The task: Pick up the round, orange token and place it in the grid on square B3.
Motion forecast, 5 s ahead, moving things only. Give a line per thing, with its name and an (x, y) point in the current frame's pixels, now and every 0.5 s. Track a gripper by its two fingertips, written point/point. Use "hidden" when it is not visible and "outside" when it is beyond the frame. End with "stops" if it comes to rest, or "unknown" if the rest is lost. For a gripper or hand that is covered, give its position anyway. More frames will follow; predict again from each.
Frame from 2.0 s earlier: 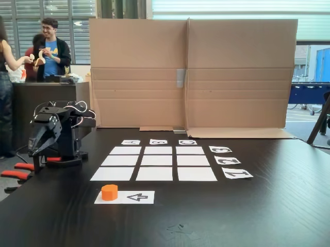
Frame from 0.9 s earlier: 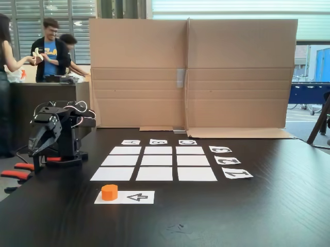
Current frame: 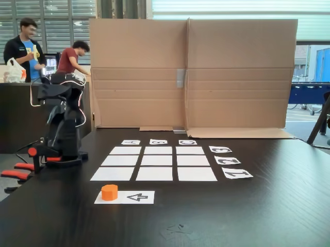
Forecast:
orange token: (109, 192) (109, 192) (109, 192) (109, 192) (109, 192) (109, 192) (109, 192) (109, 192) (109, 186) (118, 158) (136, 138)
black robot gripper: (49, 147)/(50, 145) (64, 146)/(66, 146) (69, 157)/(83, 151) (74, 168)/(100, 157) (89, 172)/(123, 165) (98, 182)/(130, 178) (101, 186)/(135, 183) (103, 189)/(134, 189) (104, 184)/(118, 190) (112, 158)/(127, 161) (130, 139)/(143, 138)

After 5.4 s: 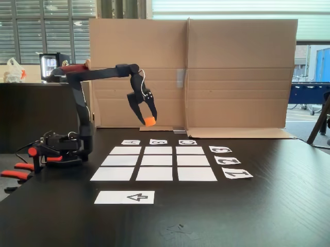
orange token: (150, 121) (153, 133) (157, 143) (158, 147) stops
black robot gripper: (144, 125)/(156, 120) (148, 135)/(159, 132) (150, 144)/(162, 143) (152, 148)/(166, 144) (150, 147)/(174, 136) (146, 143)/(172, 123) (116, 140)/(124, 134) (52, 153)/(53, 150) (32, 157)/(32, 153) stops

